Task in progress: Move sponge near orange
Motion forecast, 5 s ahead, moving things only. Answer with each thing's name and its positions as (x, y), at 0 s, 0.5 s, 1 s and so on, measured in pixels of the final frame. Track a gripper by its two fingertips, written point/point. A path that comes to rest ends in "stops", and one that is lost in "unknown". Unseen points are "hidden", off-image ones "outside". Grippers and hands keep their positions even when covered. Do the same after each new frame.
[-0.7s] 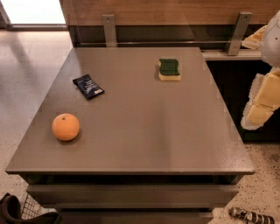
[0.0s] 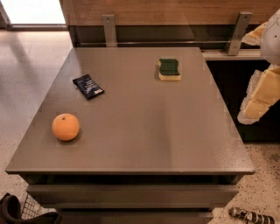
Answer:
green and yellow sponge: (169, 70) (169, 70) (169, 70) (169, 70) (169, 70) (169, 70) (169, 70) (169, 70) (169, 70) (167, 70) (164, 71)
robot gripper: (243, 121)/(243, 40) (221, 103)/(236, 39) (200, 85)/(229, 38) (183, 74)/(221, 40) (176, 76)/(213, 46) (166, 77)/(203, 52) (157, 79)/(191, 55) (155, 82)/(186, 59) (156, 84)/(182, 63) (156, 82)/(173, 66) (156, 80)/(168, 67)

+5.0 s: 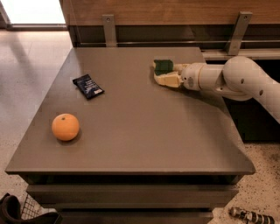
green and yellow sponge: (164, 71) (162, 70) (164, 70) (166, 71) (169, 71) (149, 94) (128, 117) (112, 132) (109, 132) (108, 132) (108, 137)
robot gripper: (156, 80)/(168, 67) (155, 79)/(167, 67) (157, 80)/(169, 66) (161, 82)/(172, 65) (165, 84)/(176, 65) (148, 110)/(157, 85) (130, 136)/(138, 104) (114, 152)/(122, 118) (110, 151)/(118, 119) (109, 151)/(117, 118) (111, 163)/(122, 112)

